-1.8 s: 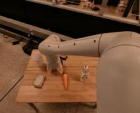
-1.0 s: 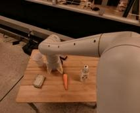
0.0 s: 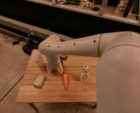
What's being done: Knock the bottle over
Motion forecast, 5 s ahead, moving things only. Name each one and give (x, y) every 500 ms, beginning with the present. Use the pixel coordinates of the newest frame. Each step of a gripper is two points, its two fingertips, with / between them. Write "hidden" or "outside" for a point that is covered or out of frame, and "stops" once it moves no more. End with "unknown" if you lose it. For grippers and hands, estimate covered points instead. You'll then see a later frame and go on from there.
robot's right gripper: (49, 75)/(63, 73) (49, 75)/(63, 73) (49, 75)/(63, 73) (53, 75)/(66, 74) (57, 80)/(71, 80) (64, 81)/(78, 82) (67, 79)/(79, 80) (69, 80)/(81, 81) (72, 81)/(85, 81) (73, 79)/(86, 78) (71, 74)/(83, 69)

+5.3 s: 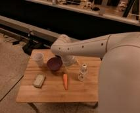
robot's right gripper: (68, 73)/(79, 67) (64, 74)/(76, 68) (62, 75)/(75, 72) (67, 78)/(80, 78) (71, 78)/(85, 79) (76, 77)/(88, 78) (80, 76)/(83, 76) (83, 75)/(84, 75) (84, 67)/(84, 67) (80, 60)/(81, 60) (79, 64)/(80, 64)

